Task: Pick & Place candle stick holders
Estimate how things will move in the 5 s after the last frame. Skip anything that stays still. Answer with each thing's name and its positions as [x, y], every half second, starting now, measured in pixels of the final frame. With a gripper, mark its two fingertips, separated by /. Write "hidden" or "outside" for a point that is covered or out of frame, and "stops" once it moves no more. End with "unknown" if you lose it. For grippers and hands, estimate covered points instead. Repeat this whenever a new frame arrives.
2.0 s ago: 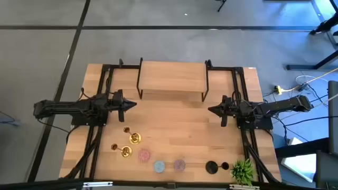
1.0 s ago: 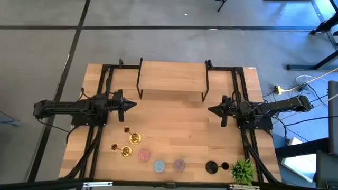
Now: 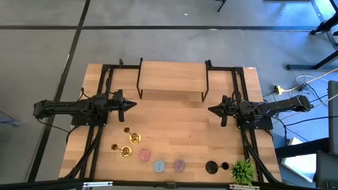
robot's left gripper: [137, 104]/[137, 104] [137, 104]/[137, 104] [137, 102]/[137, 102] [126, 82]/[126, 82] [134, 77]/[134, 77] [137, 69]/[137, 69] [137, 70]/[137, 70] [138, 76]/[138, 76] [137, 82]/[137, 82] [136, 86]/[136, 86] [138, 90]/[138, 90]
robot's right gripper: [208, 109]/[208, 109] [209, 106]/[209, 106] [215, 93]/[215, 93] [232, 80]/[232, 80] [223, 78]/[223, 78] [200, 84]/[200, 84] [191, 91]/[191, 91] [187, 96]/[187, 96] [186, 104]/[186, 104] [197, 122]/[199, 120] [211, 137]/[217, 134]

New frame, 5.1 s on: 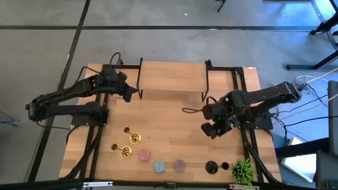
black candlestick holder: [217, 167] [217, 167] [217, 167] [217, 167] [217, 167] [217, 167] [217, 167] [217, 167] [217, 166] [212, 158] [200, 132]
robot's left gripper: [138, 91]/[138, 91] [140, 92]/[140, 92] [141, 91]/[141, 91] [144, 92]/[144, 92] [144, 97]/[144, 97] [144, 98]/[144, 98] [144, 98]/[144, 98] [144, 98]/[144, 98] [144, 98]/[144, 98] [144, 97]/[144, 97] [145, 91]/[145, 91]
robot's right gripper: [213, 140]/[220, 137] [208, 139]/[213, 136] [188, 132]/[192, 129] [218, 148]/[224, 146] [219, 161]/[226, 158] [216, 166]/[222, 164] [213, 171]/[220, 169] [217, 172]/[224, 170] [218, 170]/[220, 169] [213, 165]/[213, 165] [207, 138]/[207, 138]

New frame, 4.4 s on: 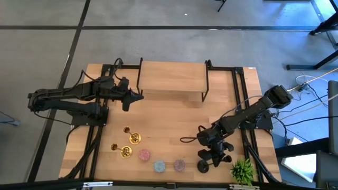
black candlestick holder: [214, 164] [202, 137] [190, 111] [180, 89] [178, 87] [177, 87] [175, 88] [174, 88] [174, 91] [173, 97] [166, 91]
robot's left gripper: [144, 97]/[144, 97] [144, 92]/[144, 92] [145, 86]/[145, 86] [151, 84]/[151, 84] [166, 83]/[166, 86] [167, 78]/[165, 84] [173, 80]/[172, 86] [170, 78]/[169, 84] [170, 83]/[170, 83] [165, 94]/[165, 94] [164, 88]/[164, 89]
robot's right gripper: [215, 167]/[215, 166] [211, 146]/[211, 146] [188, 105]/[189, 105] [178, 92]/[178, 92] [175, 90]/[176, 90] [176, 90]/[176, 90] [173, 91]/[173, 91] [172, 92]/[173, 92] [173, 92]/[173, 92] [166, 83]/[169, 81] [174, 69]/[180, 65]

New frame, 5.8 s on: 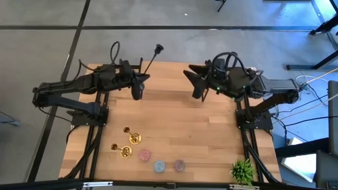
black candlestick holder: [148, 68] [141, 57] [156, 51] [180, 59] [182, 61] [181, 61] [180, 62] [175, 67] stops
robot's left gripper: [150, 74]/[150, 74] [147, 64]/[147, 64] [161, 55]/[161, 55] [184, 65]/[184, 65] [186, 66]/[186, 67] [185, 68]/[185, 68] [184, 67]/[184, 68] [184, 68]/[186, 70] [181, 69]/[183, 71] [176, 72]/[178, 74] [172, 73]/[174, 76]
robot's right gripper: [184, 70]/[189, 65] [183, 94]/[187, 86] [190, 102]/[193, 94] [204, 97]/[209, 89] [204, 96]/[209, 89] [203, 94]/[209, 87] [203, 94]/[209, 87] [203, 94]/[209, 87] [204, 92]/[210, 85] [204, 90]/[210, 84] [202, 93]/[208, 86]

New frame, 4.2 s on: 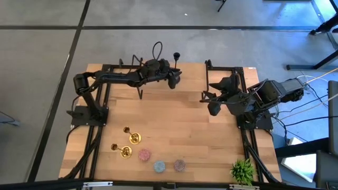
robot's left gripper: [180, 70]/[182, 72] [175, 72]/[177, 75] [171, 77]/[173, 80] [172, 83]/[172, 83] [172, 81]/[172, 81] [175, 82]/[175, 82] [175, 80]/[175, 80] [176, 75]/[176, 75] [176, 82]/[176, 82] [158, 95]/[158, 95] [146, 101]/[146, 101]
robot's right gripper: [204, 91]/[210, 84] [204, 91]/[210, 85] [202, 93]/[208, 86] [202, 93]/[208, 86] [202, 92]/[208, 85] [203, 92]/[209, 85] [203, 92]/[209, 85] [205, 90]/[211, 83] [205, 90]/[211, 83] [203, 93]/[209, 87] [187, 121]/[192, 115]

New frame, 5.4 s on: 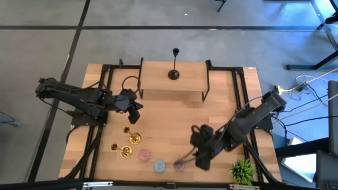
robot's left gripper: [143, 106]/[143, 106] [142, 106]/[142, 106] [141, 110]/[141, 110] [141, 113]/[141, 113] [141, 114]/[141, 114] [141, 116]/[141, 116] [140, 119]/[140, 119] [137, 127]/[137, 127] stops
robot's right gripper: [192, 154]/[194, 146] [187, 156]/[189, 147] [180, 168]/[187, 155] [177, 170]/[184, 158] [175, 167]/[182, 154] [177, 166]/[182, 152] [177, 174]/[179, 159] [176, 173]/[180, 159] [177, 173]/[181, 159] [178, 169]/[182, 159] [174, 163]/[180, 154]

